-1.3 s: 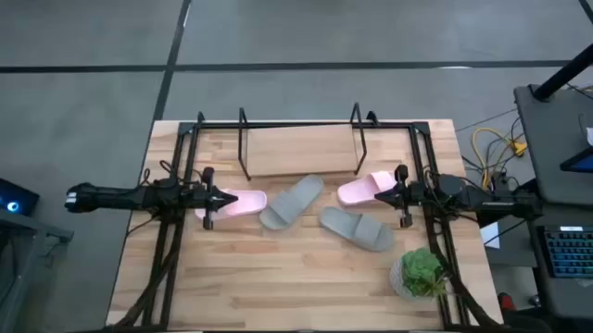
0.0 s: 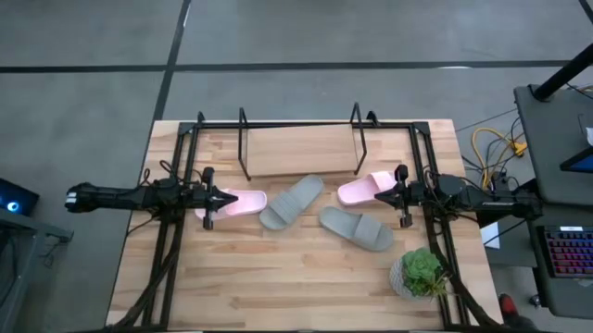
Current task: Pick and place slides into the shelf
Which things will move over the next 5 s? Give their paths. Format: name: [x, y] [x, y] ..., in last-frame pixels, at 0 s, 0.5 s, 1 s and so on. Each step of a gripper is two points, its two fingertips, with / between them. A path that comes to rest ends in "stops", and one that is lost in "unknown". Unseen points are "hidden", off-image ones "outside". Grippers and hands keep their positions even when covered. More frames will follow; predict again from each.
robot's left gripper: [238, 200]/[238, 200] [238, 200]/[238, 200] [238, 200]/[238, 200] [238, 200]/[238, 200] [238, 200]/[238, 200] [238, 200]/[238, 200] [238, 200]/[238, 200] [238, 197]/[238, 197] [235, 190]/[235, 190] [233, 169]/[236, 176] [231, 160]/[235, 169]
robot's right gripper: [374, 196]/[374, 196] [374, 196]/[374, 196] [374, 196]/[374, 196] [374, 196]/[374, 196] [374, 196]/[374, 196] [374, 196]/[374, 196] [374, 196]/[374, 196] [375, 195]/[375, 195] [378, 188]/[378, 188] [377, 176]/[380, 165] [367, 172]/[370, 163]

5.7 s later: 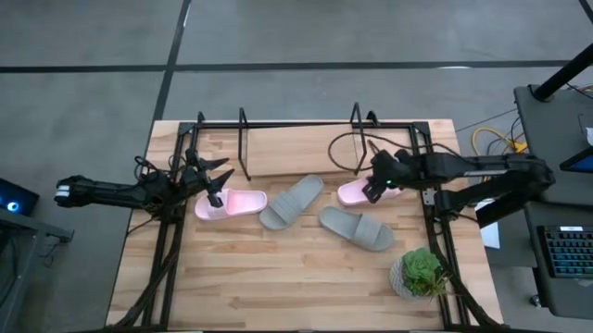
pink slide sandal: [371, 189] [371, 189] [371, 189] [371, 189] [371, 189] [371, 189] [371, 189] [372, 190] [367, 190] [361, 190] [349, 191]
robot's right gripper: [366, 179]/[373, 172] [370, 187]/[377, 181] [372, 191]/[378, 184] [376, 187]/[381, 182] [378, 186]/[380, 184] [377, 187]/[382, 181] [380, 187]/[385, 182] [385, 184]/[385, 183] [382, 182]/[382, 182] [370, 180]/[370, 180] [356, 180]/[356, 180]

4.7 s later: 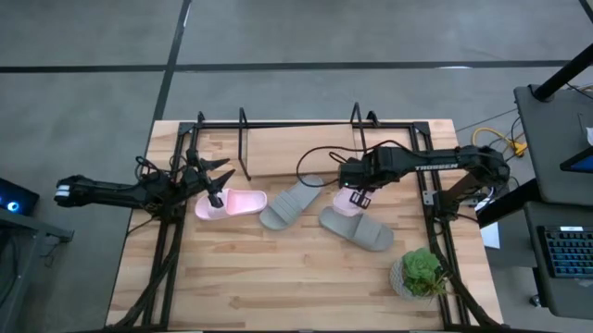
pink slide sandal: [358, 190] [343, 192] [329, 195] [320, 190] [313, 185] [312, 184] [312, 183] [309, 178] stops
robot's left gripper: [232, 162]/[237, 170] [232, 162]/[237, 170] [232, 162]/[237, 170] [238, 174]/[241, 184] [266, 181]/[267, 196] [296, 184]/[295, 199] [309, 185]/[308, 199] [308, 191]/[308, 193] [305, 187]/[305, 189] [300, 178]/[300, 180] [301, 187]/[301, 189]
robot's right gripper: [365, 179]/[365, 179] [348, 182]/[348, 182] [331, 182]/[331, 182] [316, 176]/[316, 176] [315, 166]/[315, 166] [314, 165]/[314, 165] [314, 164]/[314, 164] [313, 164]/[313, 164] [315, 163]/[315, 160] [327, 181]/[327, 173] [334, 200]/[335, 192]

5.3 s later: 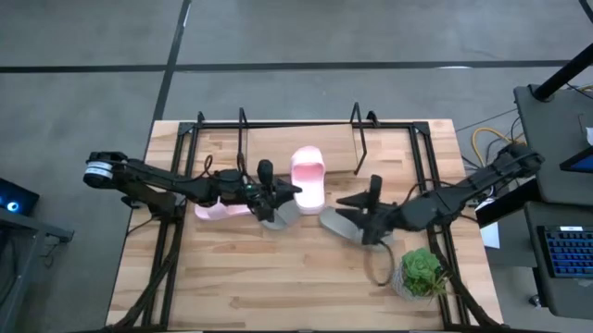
pink slide sandal: [308, 179] [308, 179] [308, 178] [308, 178] [308, 178] [310, 172] [314, 163] [314, 157] [314, 152] stops
robot's left gripper: [301, 189]/[301, 191] [300, 189]/[300, 191] [301, 188]/[301, 190] [301, 188]/[301, 191] [301, 189]/[301, 190] [299, 180]/[300, 188] [283, 177]/[284, 191] [291, 170]/[292, 181] [298, 168]/[299, 179] [299, 172]/[299, 173] [298, 166]/[299, 176]
robot's right gripper: [337, 208]/[338, 201] [334, 204]/[335, 192] [320, 203]/[319, 189] [313, 194]/[313, 182] [314, 192]/[313, 187] [314, 185]/[314, 183] [317, 177]/[317, 175] [313, 164]/[312, 162] stops

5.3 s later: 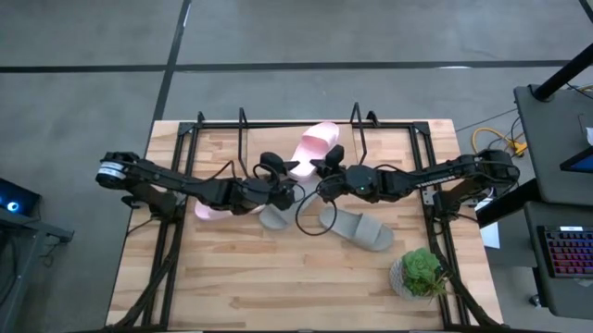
pink slide sandal: [314, 151] [313, 149] [292, 132] [274, 141] [266, 143] [262, 147] [262, 151] stops
robot's left gripper: [298, 162]/[299, 174] [298, 167]/[298, 169] [285, 156]/[285, 158] [273, 161]/[274, 163] [266, 163]/[267, 164] [264, 163]/[265, 165] [268, 165]/[269, 171] [270, 168]/[272, 182] [273, 175]/[274, 191] [271, 146]/[274, 161] [269, 136]/[271, 150]
robot's right gripper: [311, 164]/[311, 162] [310, 162]/[310, 160] [319, 151]/[323, 140] [329, 147]/[336, 135] stops

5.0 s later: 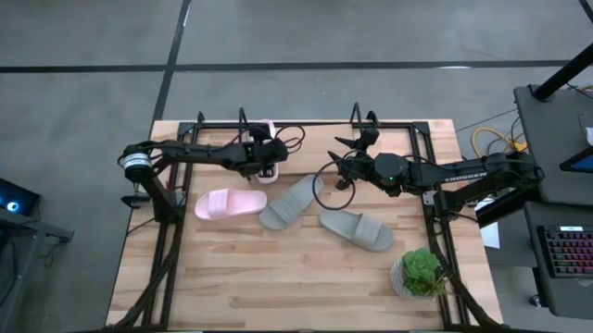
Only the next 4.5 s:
robot's left gripper: [269, 136]/[271, 150] [267, 133]/[268, 141] [266, 135]/[266, 136] [264, 134]/[264, 134] [262, 136]/[262, 137] [263, 133]/[262, 141] [270, 136]/[271, 146] [267, 144]/[271, 154] [257, 172]/[260, 181] [236, 190]/[242, 198]

